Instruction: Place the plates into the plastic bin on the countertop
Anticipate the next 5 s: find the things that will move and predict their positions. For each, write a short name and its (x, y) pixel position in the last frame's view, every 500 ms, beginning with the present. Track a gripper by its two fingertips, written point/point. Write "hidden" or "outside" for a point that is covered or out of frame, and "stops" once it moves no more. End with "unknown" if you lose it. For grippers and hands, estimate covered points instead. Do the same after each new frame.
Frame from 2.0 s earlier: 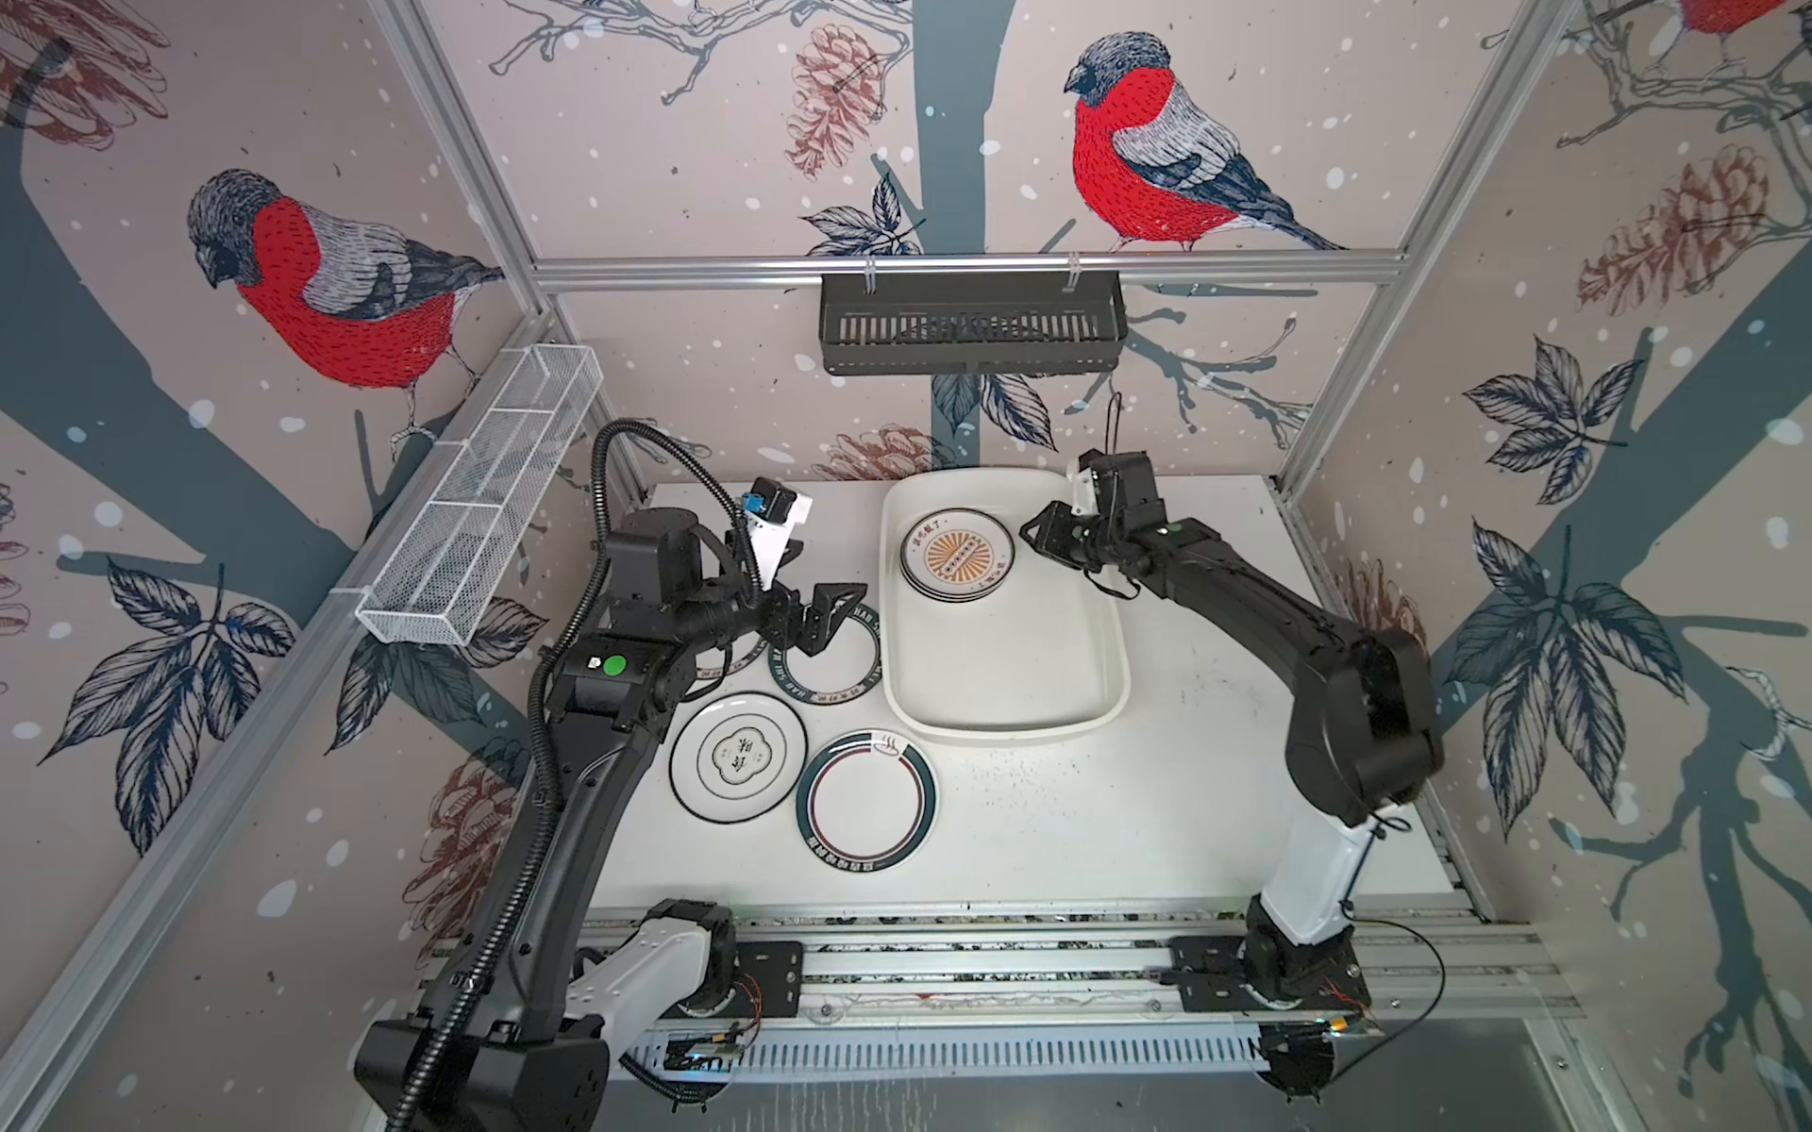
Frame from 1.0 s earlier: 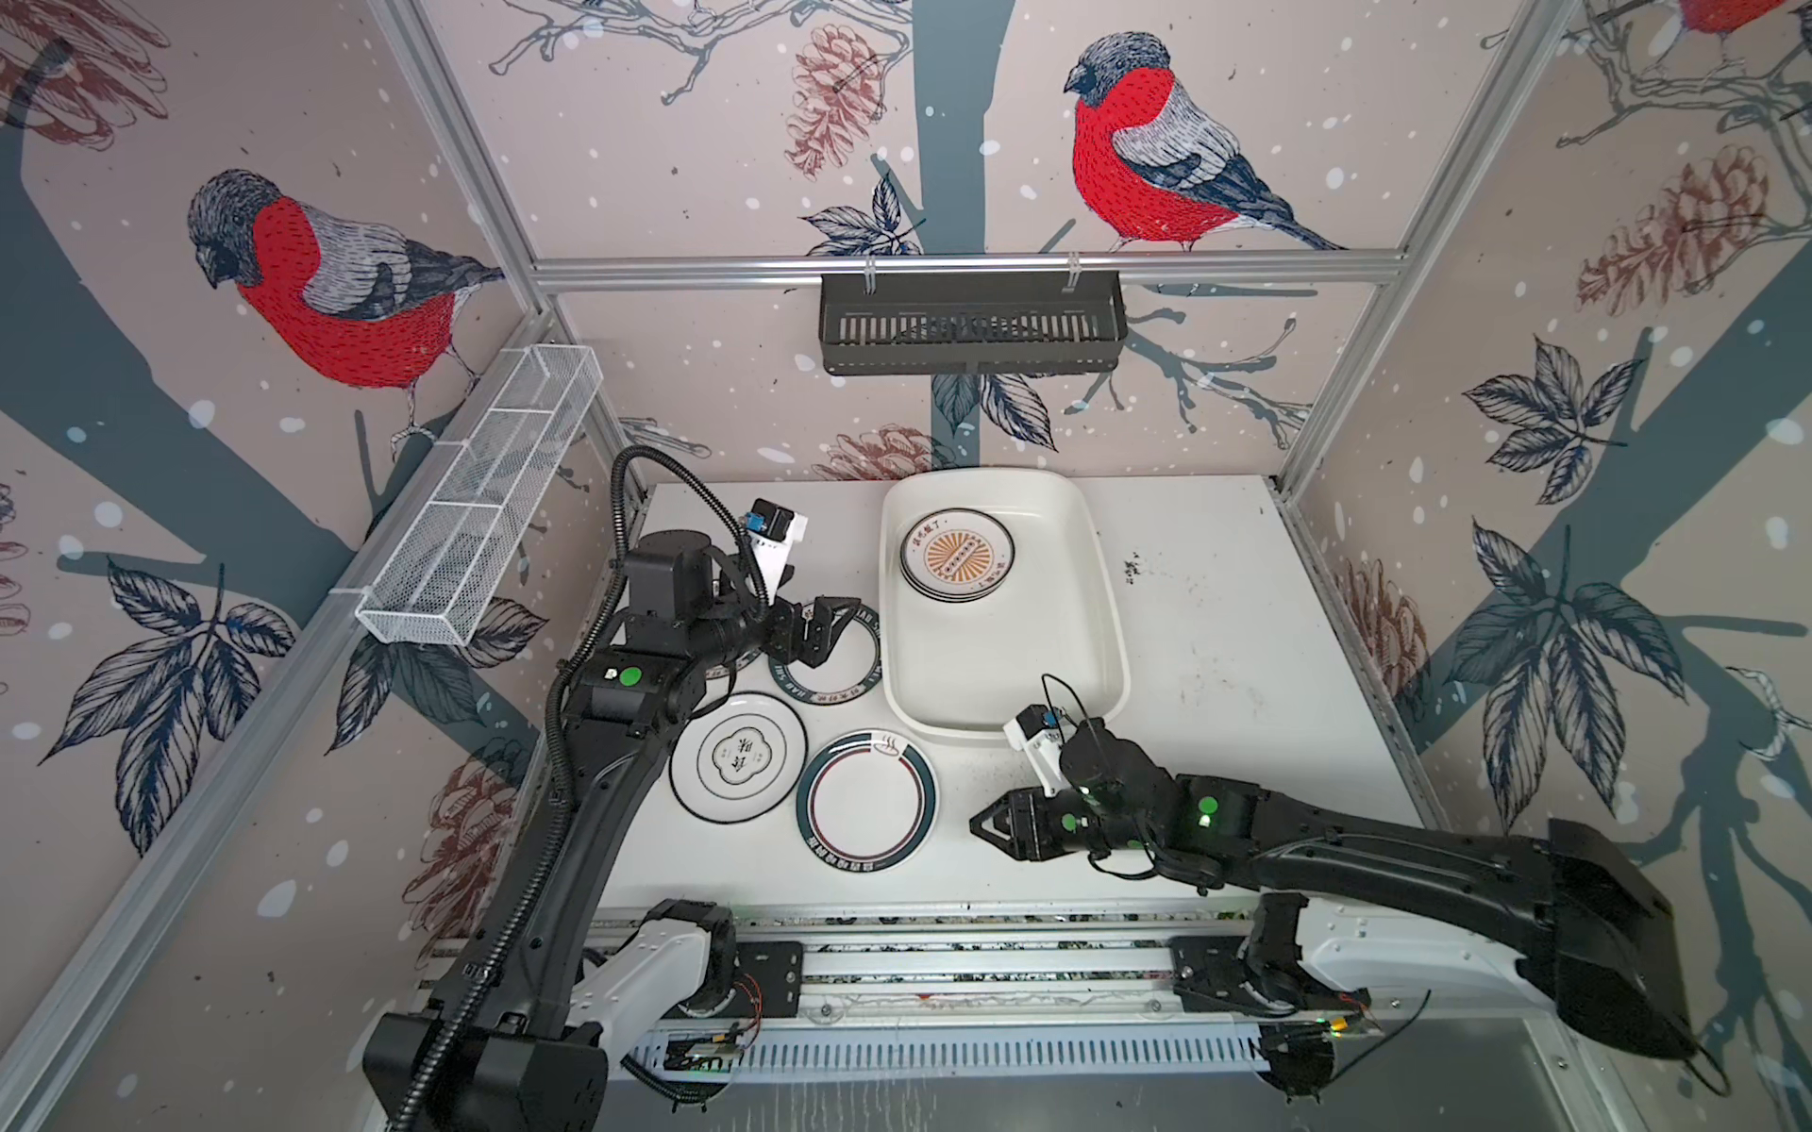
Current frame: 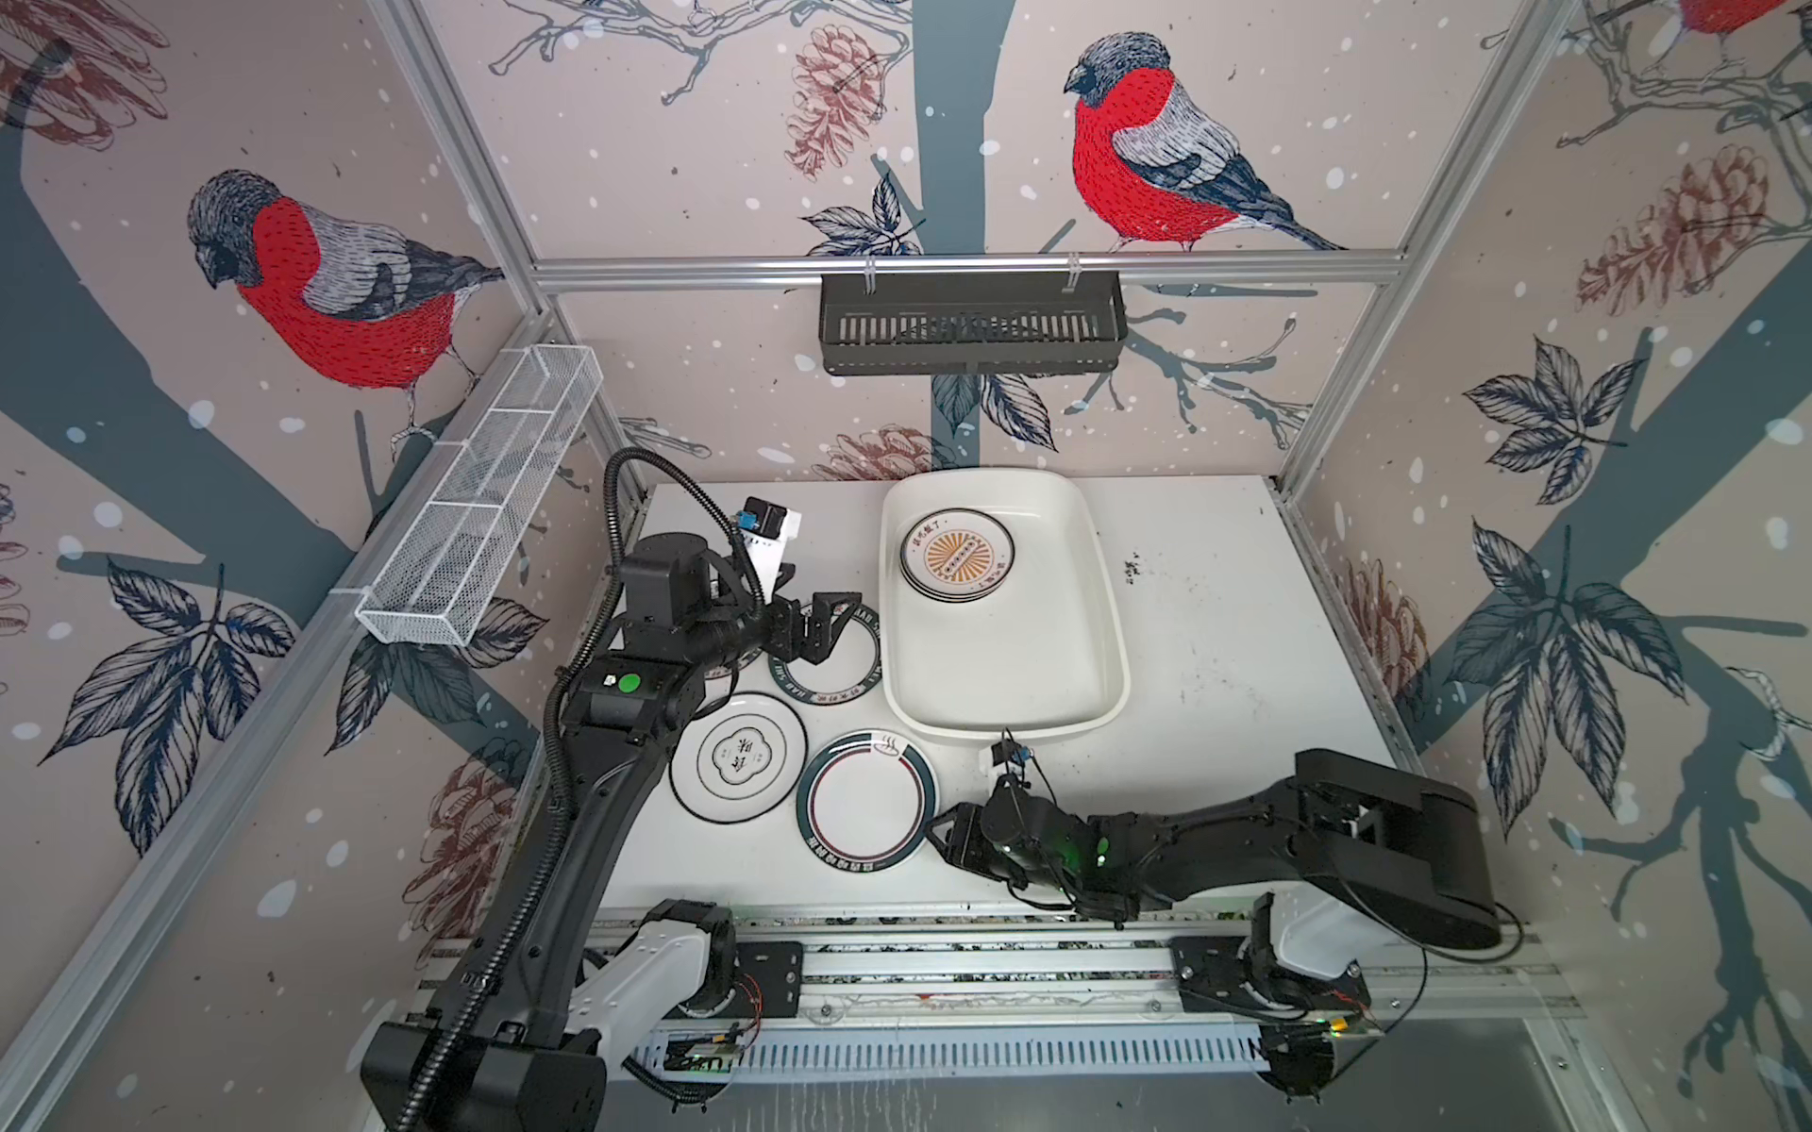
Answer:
plate with green and red rim: (866, 801) (866, 801) (866, 801) (867, 801) (869, 798) (863, 800) (853, 804) (842, 808) (860, 741) (938, 640) (992, 606)
left gripper: (861, 594)/(838, 631) (862, 596)/(840, 633) (864, 597)/(841, 634) (864, 597)/(841, 634) (864, 600)/(841, 637) (858, 588)/(834, 629) (848, 567)/(823, 616) (839, 546)/(811, 602) (834, 557)/(806, 612) (841, 600)/(815, 647) (842, 605)/(815, 651)
right gripper: (929, 824)/(934, 843) (922, 824)/(930, 842) (917, 824)/(926, 841) (917, 827)/(926, 840) (920, 829)/(926, 838) (916, 827)/(922, 836) (910, 825)/(915, 833) (903, 822)/(909, 830) (922, 756)/(925, 764) (996, 659)/(998, 667) (1045, 627)/(1048, 636)

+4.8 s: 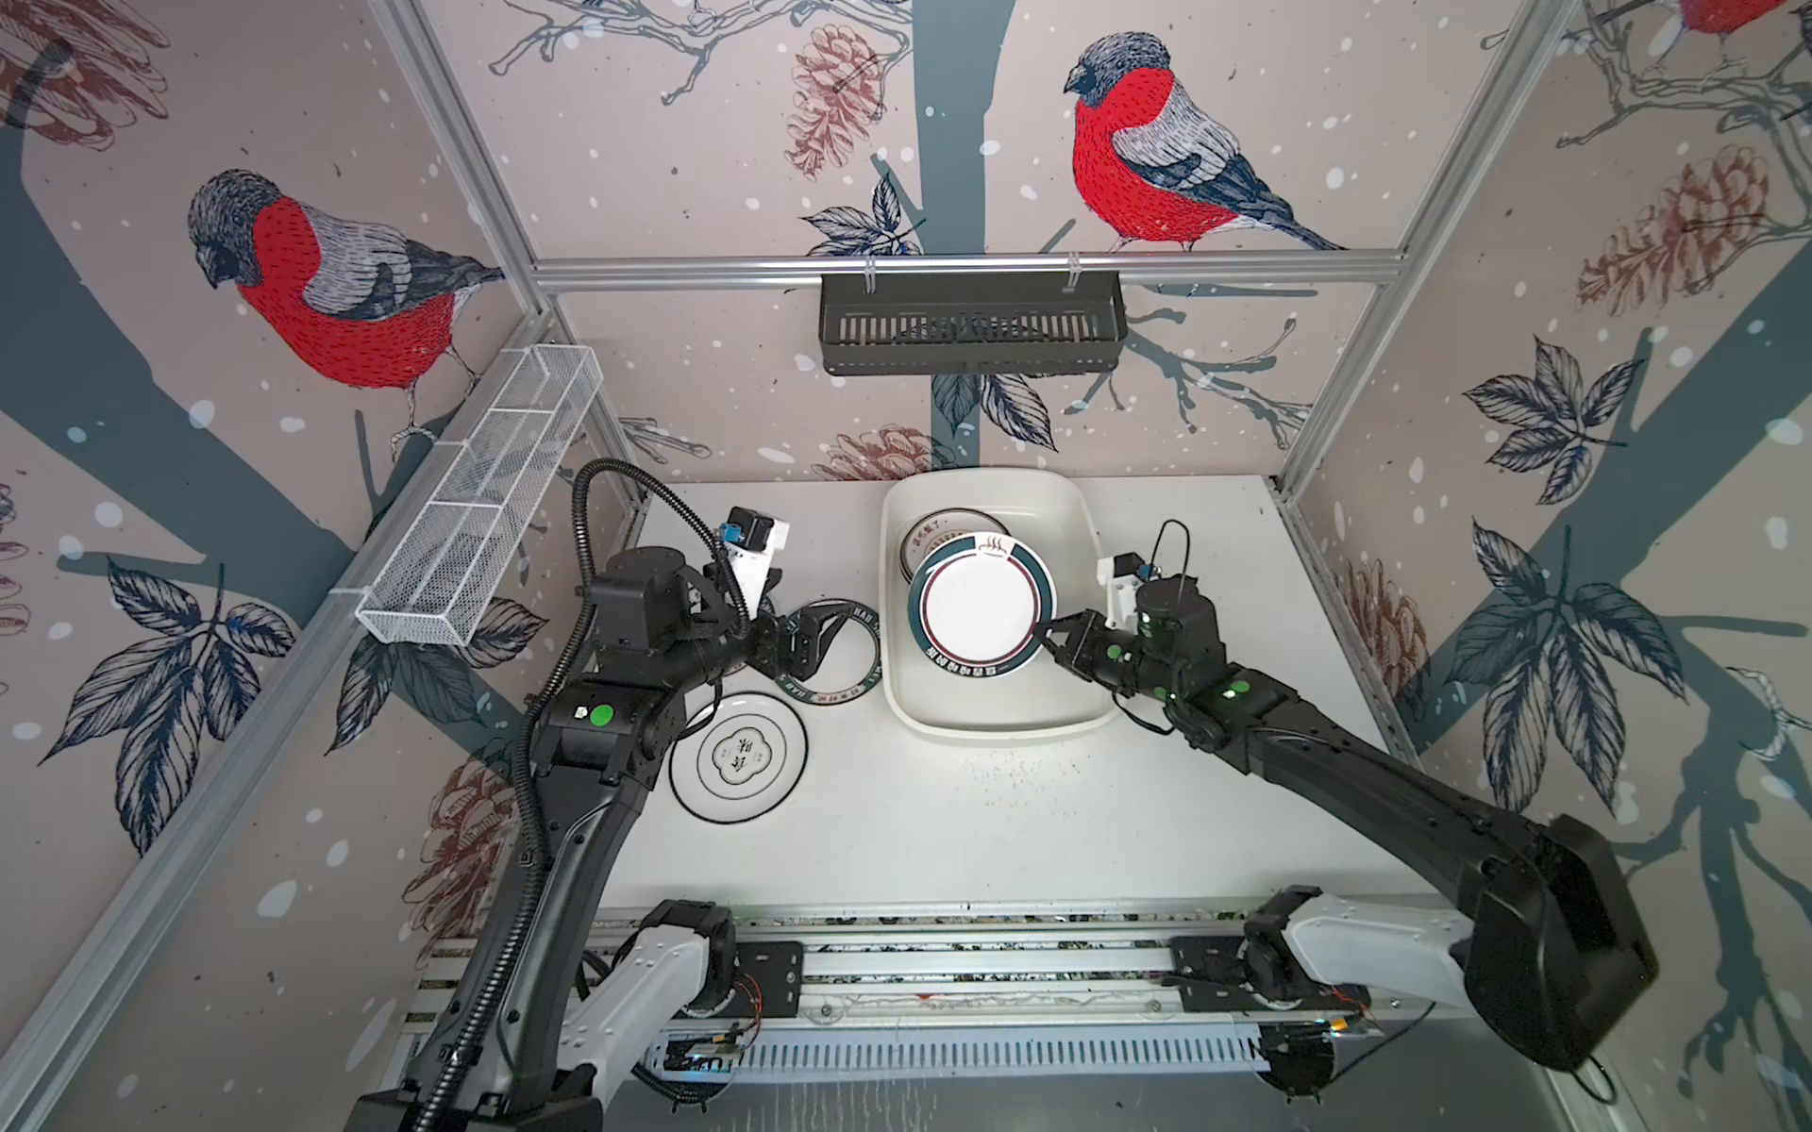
plate with green and red rim: (982, 606) (1005, 606) (994, 623) (980, 640) (971, 654) stops
left gripper: (841, 608)/(815, 654) (844, 600)/(815, 648) (838, 606)/(810, 657) (838, 594)/(813, 645) (838, 591)/(813, 640) (841, 586)/(815, 635) (841, 583)/(818, 628) (832, 577)/(818, 620) (818, 611)/(813, 642) (802, 620)/(798, 650) (785, 629)/(784, 658)

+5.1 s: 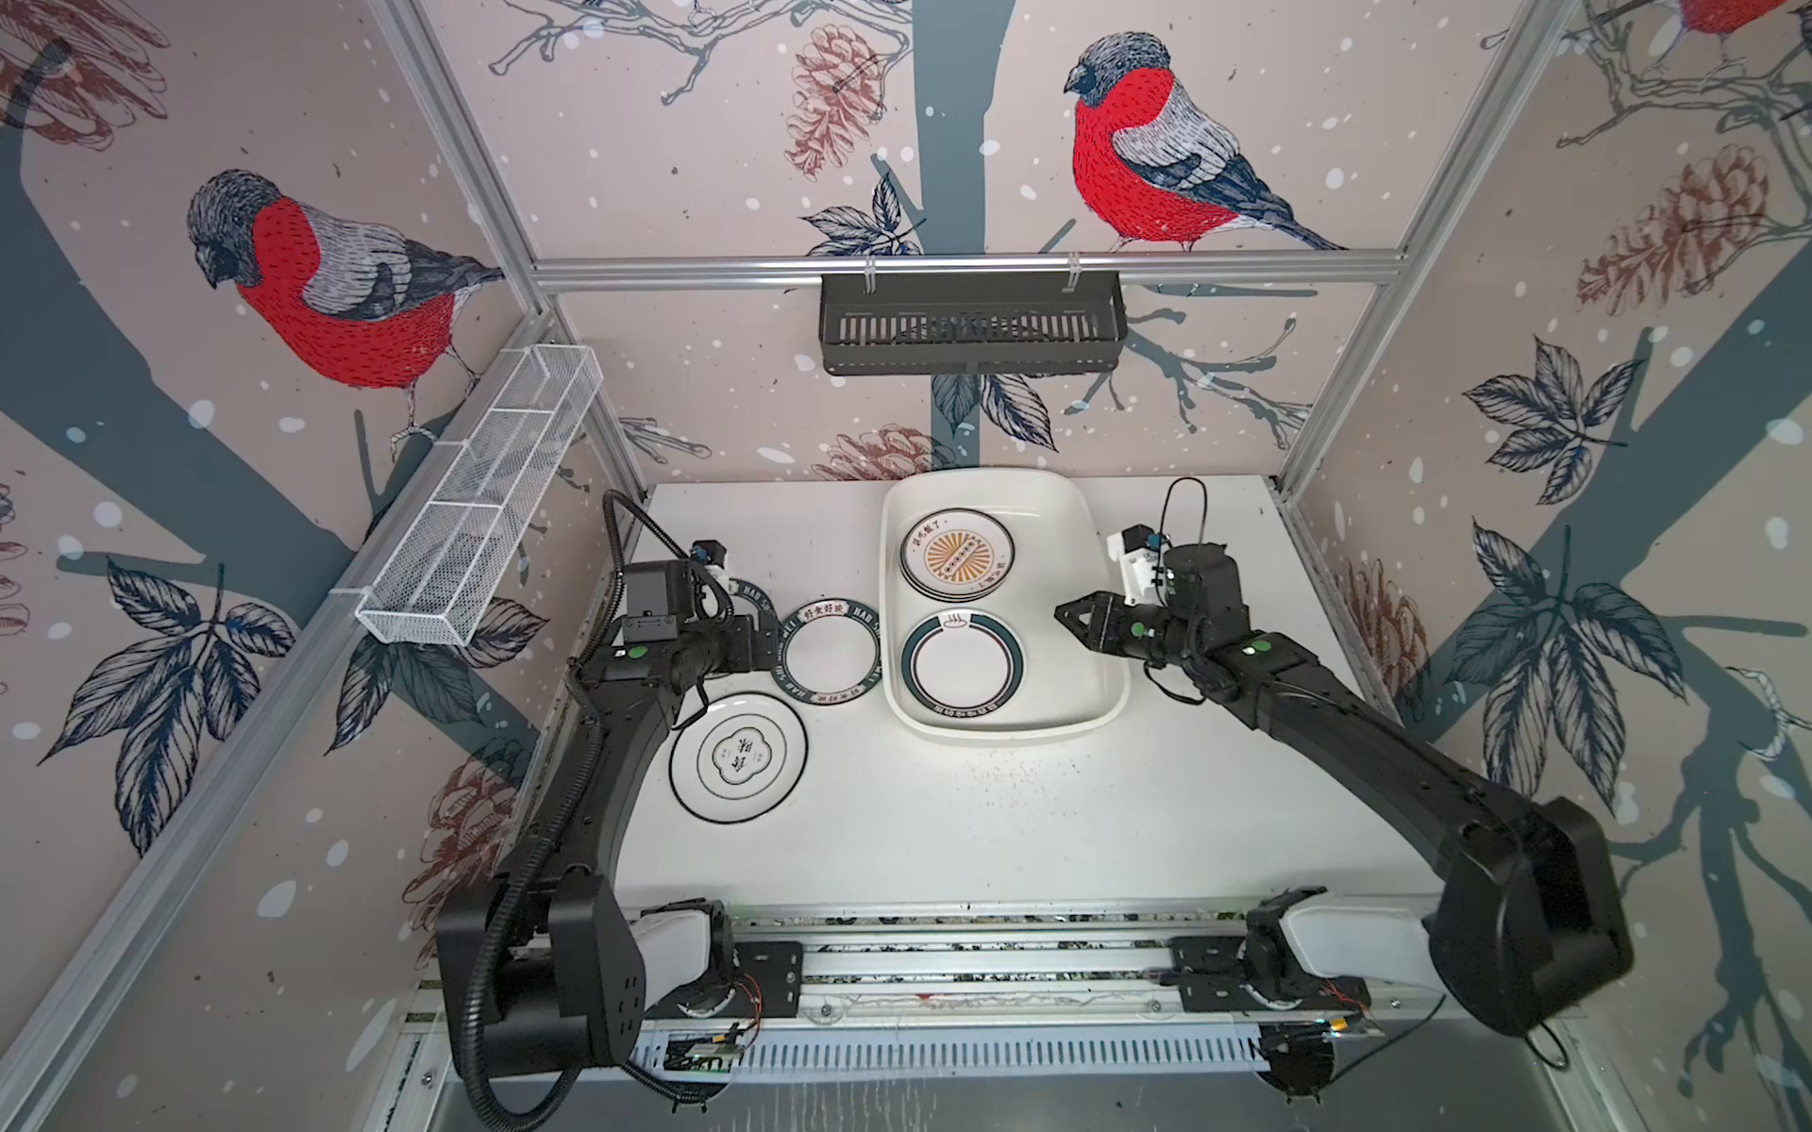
left gripper: (782, 631)/(782, 659) (725, 676)/(713, 713) (722, 719)/(711, 753) (727, 730)/(716, 762) (732, 743)/(730, 765) stops
right gripper: (1056, 606)/(1059, 620) (1030, 634)/(1033, 648) (982, 674)/(988, 688) (938, 708)/(944, 723) (868, 737)/(873, 752) (822, 733)/(826, 748) (804, 733)/(810, 750) stops

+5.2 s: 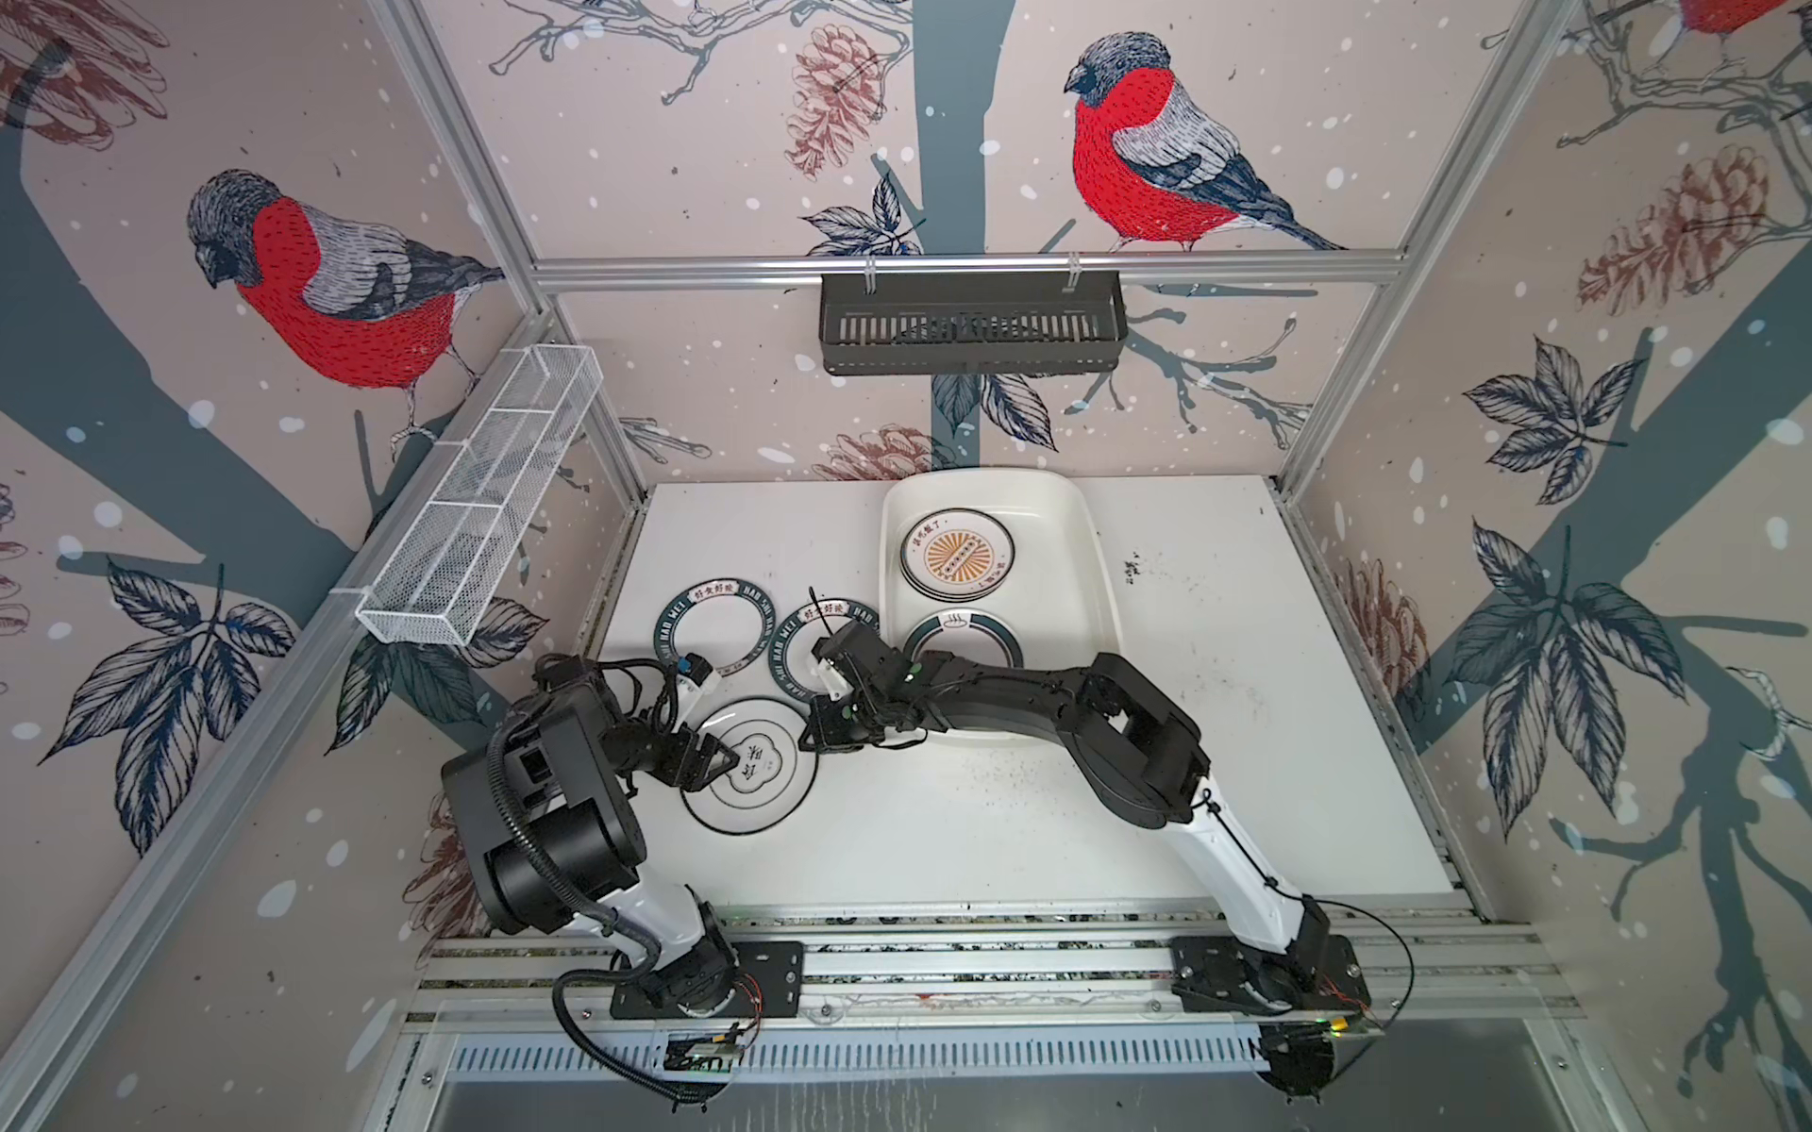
white plate with thin black rim: (750, 764) (750, 747) (750, 730) (777, 674) (804, 617) (902, 620) (999, 623) (991, 636) (983, 649) stops
left gripper: (739, 756)/(736, 764) (732, 736)/(725, 747) (725, 716)/(713, 730) (728, 685)/(706, 712) (730, 654)/(699, 693) (776, 647)/(742, 686) (821, 640)/(784, 679) (829, 641)/(794, 680) (838, 642)/(803, 682) stops
right gripper: (798, 739)/(801, 747) (798, 719)/(801, 727) (798, 699)/(801, 707) (828, 648)/(831, 657) (858, 597)/(861, 606) (954, 607)/(957, 616) (1050, 617)/(1053, 625) (1040, 628)/(1043, 636) (1029, 638)/(1032, 647) stops

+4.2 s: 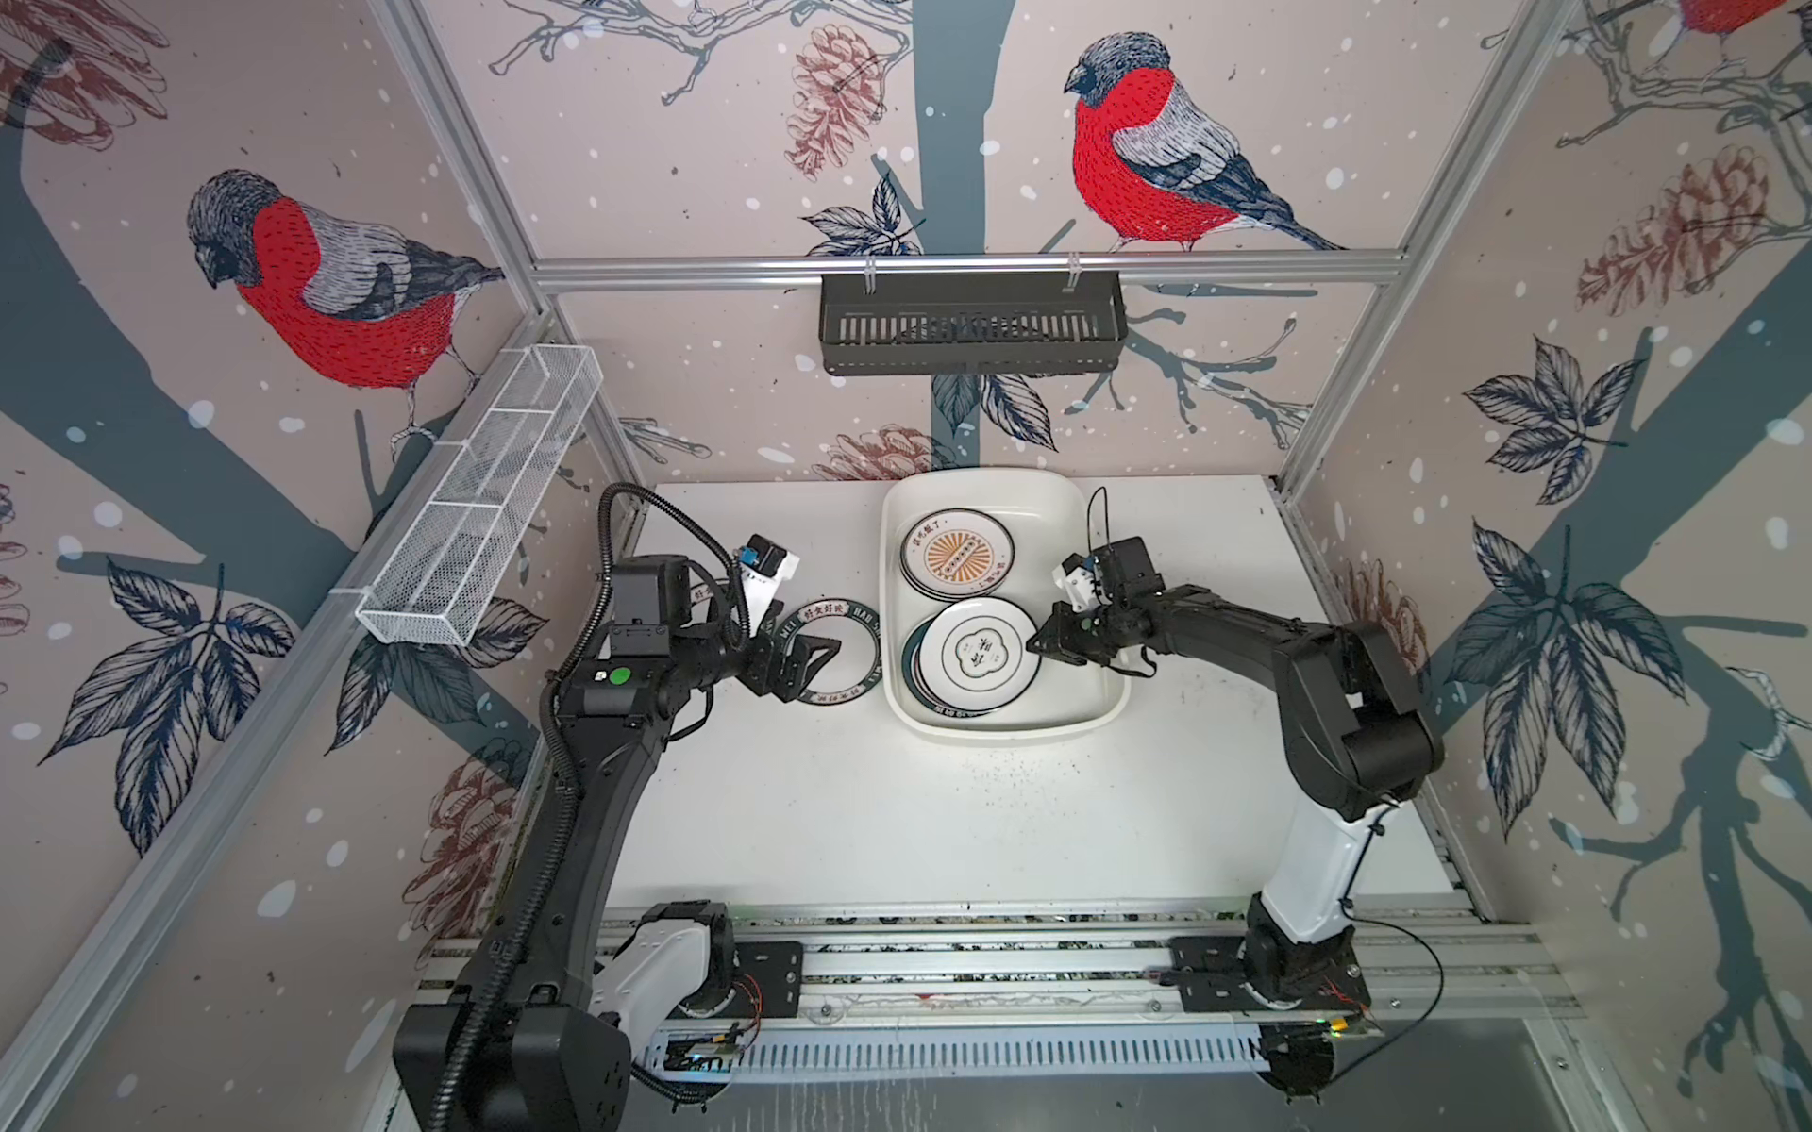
left gripper: (841, 642)/(807, 682) (842, 645)/(808, 685) (843, 648)/(809, 688) (844, 652)/(810, 691) (844, 654)/(810, 693) (844, 658)/(810, 698) (829, 644)/(810, 680) (809, 650)/(794, 681) (801, 660)/(780, 689) stops

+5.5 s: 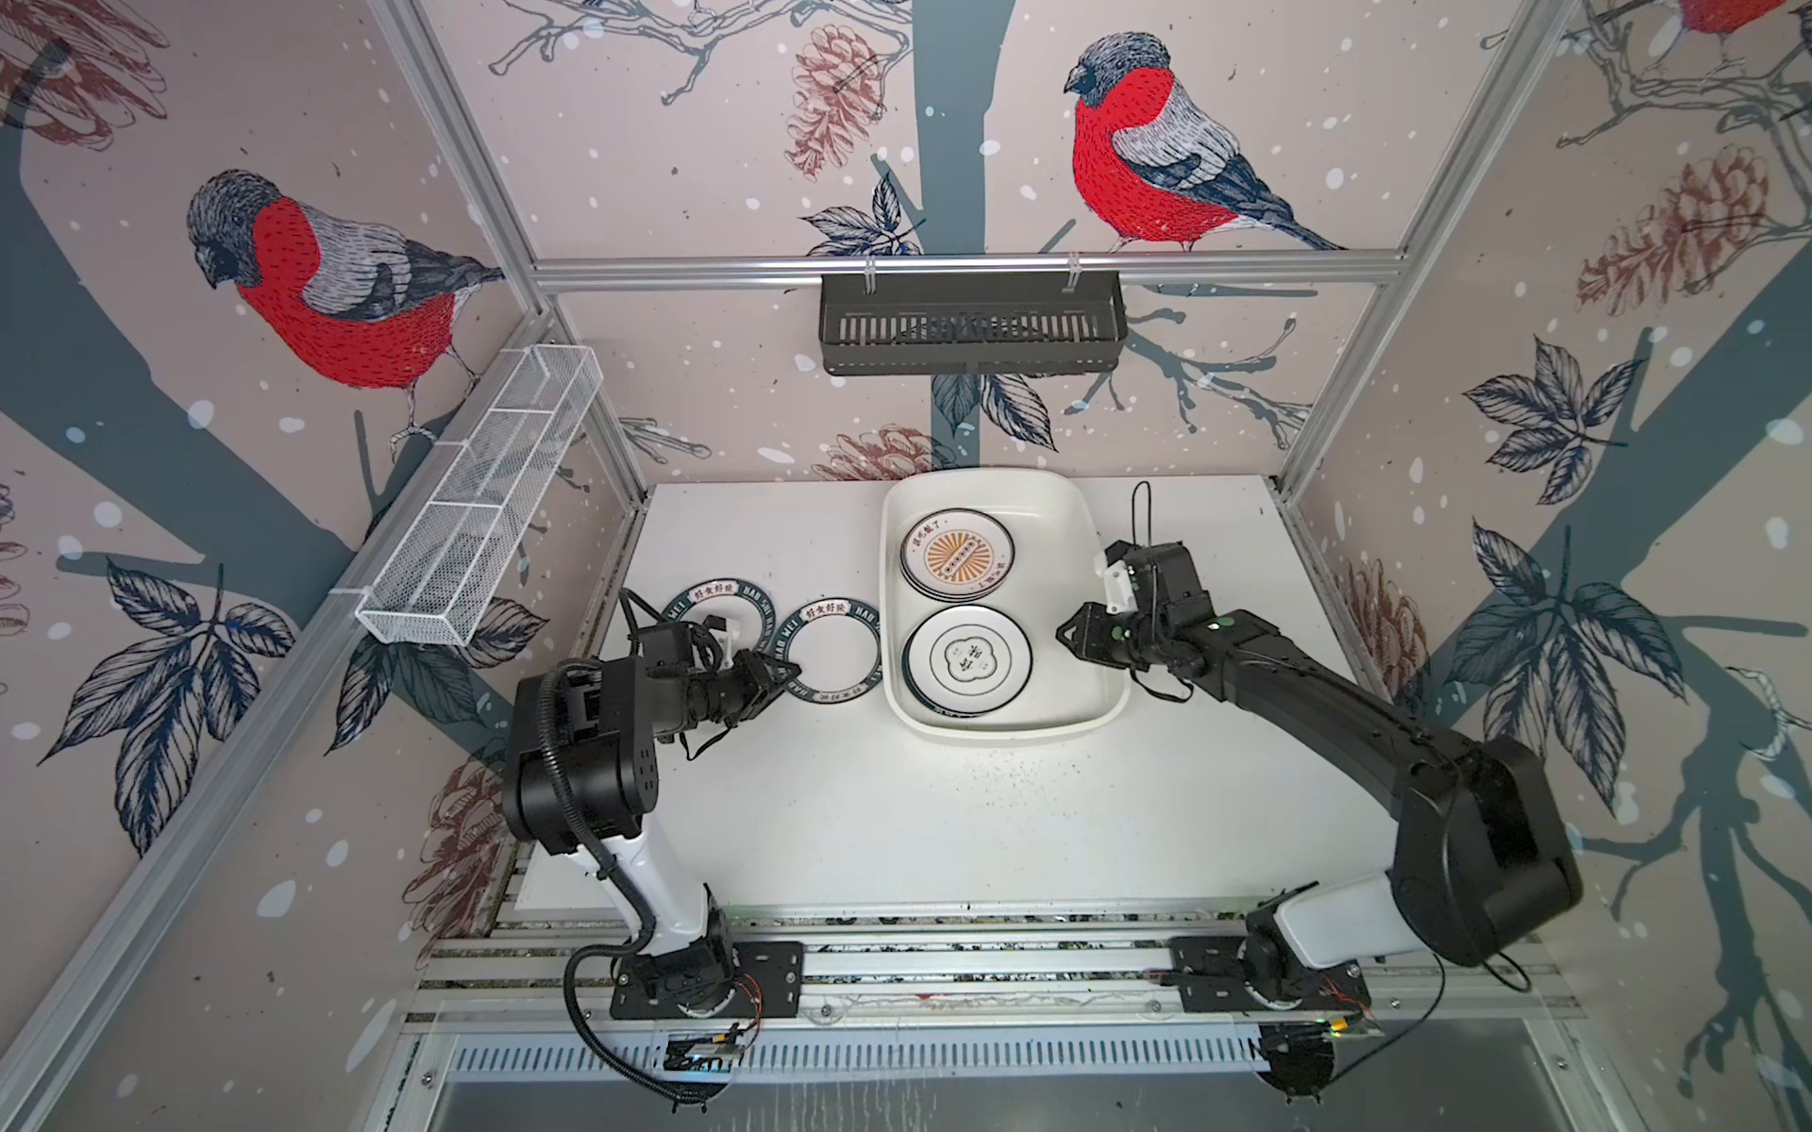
plate with lettered green rim: (827, 651) (830, 651) (830, 648) (818, 634) (800, 604) (787, 563) (818, 550) (856, 554) (882, 559) (891, 567) (939, 555)
left gripper: (801, 668)/(784, 688) (797, 673)/(784, 688) (790, 674)/(782, 685) (778, 662)/(770, 673) (758, 630)/(749, 644) (742, 591)/(736, 605) (768, 576)/(763, 590) (803, 577)/(795, 589) (826, 580)/(817, 591) (839, 576)/(828, 594) (843, 563)/(830, 592)
right gripper: (1056, 628)/(1062, 642) (1056, 628)/(1060, 642) (1056, 628)/(1059, 642) (1054, 628)/(1059, 642) (1049, 624)/(1054, 638) (1025, 607)/(1031, 621) (976, 582)/(982, 599) (941, 571)/(946, 590) (937, 569)/(940, 584) (944, 578)/(947, 588) (993, 571)/(996, 580)

